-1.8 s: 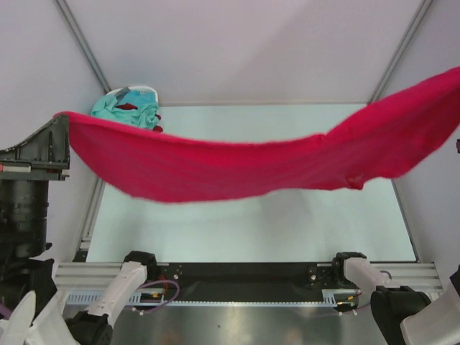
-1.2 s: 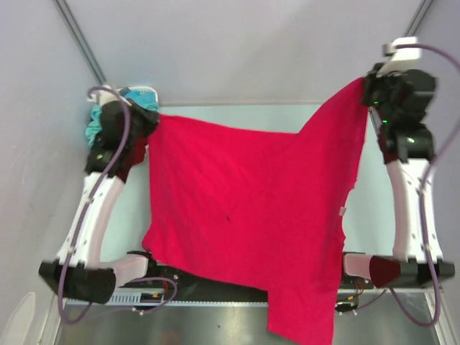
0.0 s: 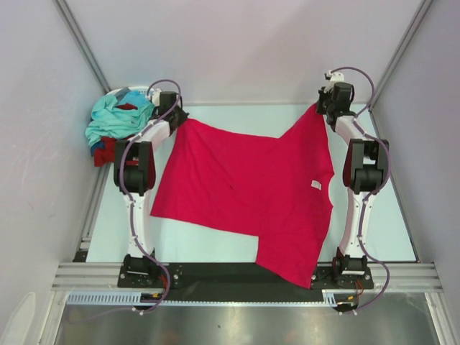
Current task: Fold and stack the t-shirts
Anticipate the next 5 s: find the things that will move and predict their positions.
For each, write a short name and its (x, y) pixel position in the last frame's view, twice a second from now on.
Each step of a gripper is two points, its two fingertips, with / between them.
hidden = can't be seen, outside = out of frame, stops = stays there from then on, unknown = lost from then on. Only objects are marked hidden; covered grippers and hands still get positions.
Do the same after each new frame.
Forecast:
crimson t-shirt: (255, 187) (255, 188) (255, 188) (255, 187) (255, 188) (255, 191) (254, 195) (253, 198) stops
robot's left gripper: (184, 117)/(184, 117) (184, 123)/(184, 123) (186, 121)/(186, 121) (182, 120)/(182, 120) (181, 122)/(181, 122) (175, 130)/(175, 130) (174, 139)/(174, 139) (172, 142)/(172, 142) (171, 149)/(171, 149) (169, 154)/(169, 154) (169, 156)/(169, 156)
robot's right gripper: (318, 104)/(318, 104) (319, 105)/(319, 105) (319, 109)/(319, 109) (326, 104)/(326, 104) (330, 114)/(330, 114) (334, 130)/(334, 130) (337, 141)/(337, 141) (337, 149)/(337, 149) (333, 160)/(333, 160) (335, 166)/(335, 166) (327, 173)/(327, 173)

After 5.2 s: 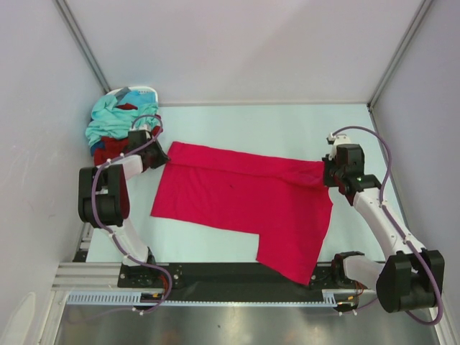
robot's left gripper: (169, 159)/(169, 159) (169, 164)/(169, 164) (168, 163)/(168, 163) (167, 164)/(167, 164) (161, 168)/(171, 163) (162, 159)/(182, 152) (183, 153)/(204, 148) stops
robot's right gripper: (326, 176)/(326, 176) (329, 178)/(329, 178) (331, 178)/(331, 178) (327, 178)/(327, 178) (320, 179)/(332, 178) (303, 172)/(326, 177) (289, 173)/(309, 179) (280, 175)/(297, 180) (273, 186)/(288, 189) (283, 172)/(303, 177) (276, 186)/(295, 191)

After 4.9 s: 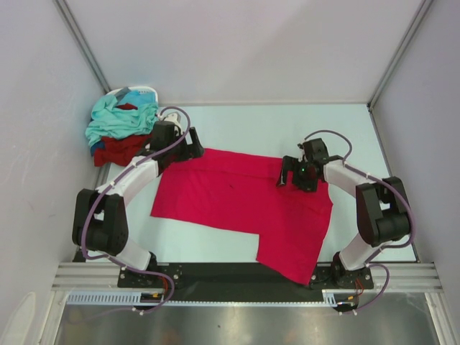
crimson t-shirt: (252, 202) (252, 202) (252, 202) (252, 202) (252, 202) (255, 193) (257, 184) (260, 174) (262, 169) (262, 165) (262, 165)
robot's left gripper: (182, 155)/(203, 151) (182, 156)/(203, 151) (182, 157)/(203, 152) (185, 155)/(205, 150) (186, 156)/(205, 149) (186, 152)/(204, 145) (190, 144)/(207, 134) (194, 135)/(210, 125) (195, 130)/(211, 120) (196, 127)/(211, 116) (173, 106)/(192, 96)
robot's right gripper: (277, 185)/(297, 190) (270, 196)/(284, 198) (268, 194)/(285, 196) (296, 177)/(316, 185) (301, 166)/(320, 175) (302, 157)/(320, 165) (302, 140)/(320, 148) (304, 130)/(321, 139) (306, 123)/(322, 132) (305, 121)/(321, 131) (318, 105)/(338, 116)

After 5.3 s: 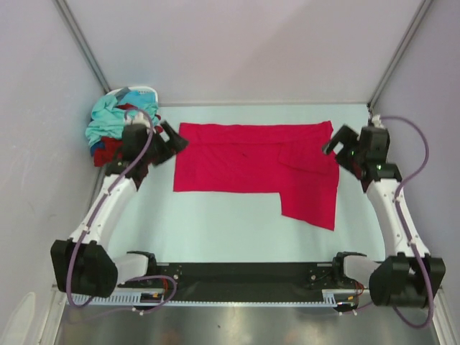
crimson t-shirt: (262, 165) (262, 165) (262, 165) (262, 165) (262, 165) (262, 165) (262, 165) (262, 164) (262, 163) (260, 156) (258, 150)
robot's left gripper: (170, 152)/(187, 141) (168, 203)/(179, 190) (169, 194)/(177, 184) (174, 189)/(175, 187) (175, 188)/(175, 188) (175, 188)/(175, 188) (175, 188)/(175, 188) (175, 188)/(175, 188) (175, 185)/(175, 185) (175, 170)/(175, 170) (176, 159)/(176, 159)
robot's right gripper: (323, 147)/(343, 162) (329, 199)/(343, 217) (333, 199)/(346, 217) (339, 201)/(351, 219) (332, 214)/(342, 229) (326, 219)/(334, 231) (328, 225)/(335, 235) (331, 226)/(333, 229) (336, 212)/(336, 212) (342, 170)/(342, 170) (343, 147)/(343, 147)

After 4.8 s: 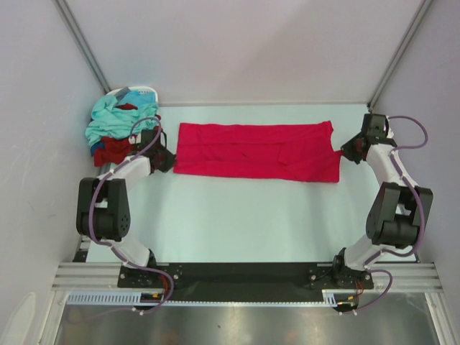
robot's left gripper: (176, 162)/(176, 162) (176, 154)/(176, 154) (177, 151)/(177, 151) (177, 150)/(177, 150) (177, 150)/(177, 150) (172, 149)/(182, 138) (179, 126)/(197, 113) (201, 140)/(221, 133) stops
robot's right gripper: (344, 153)/(344, 153) (341, 142)/(341, 142) (335, 135)/(335, 135) (335, 128)/(335, 128) (330, 130)/(330, 130) (322, 121)/(333, 130) (321, 102)/(338, 116) (296, 145)/(313, 158) (289, 139)/(303, 151) (286, 132)/(297, 142) (276, 116)/(293, 127)

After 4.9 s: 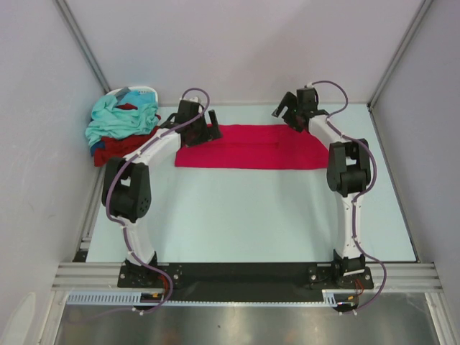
crimson t-shirt: (256, 147) (256, 147) (256, 147) (256, 148) (256, 154) (258, 169) (263, 184) (259, 197) (255, 199) (253, 195) (250, 188)
robot's left gripper: (201, 142)/(222, 136) (207, 128)/(227, 131) (209, 139)/(226, 148) (208, 144)/(226, 151) (207, 162)/(227, 167) (217, 200)/(239, 197) (239, 231)/(260, 218) (260, 250)/(280, 234) (233, 254)/(253, 238) (227, 248)/(247, 232) (206, 216)/(229, 206)
robot's right gripper: (274, 115)/(290, 125) (290, 122)/(309, 135) (291, 139)/(307, 153) (292, 140)/(308, 154) (292, 134)/(310, 146) (285, 133)/(303, 141) (271, 134)/(290, 140) (246, 138)/(265, 142) (239, 140)/(260, 142) (239, 135)/(258, 137) (232, 122)/(250, 126)

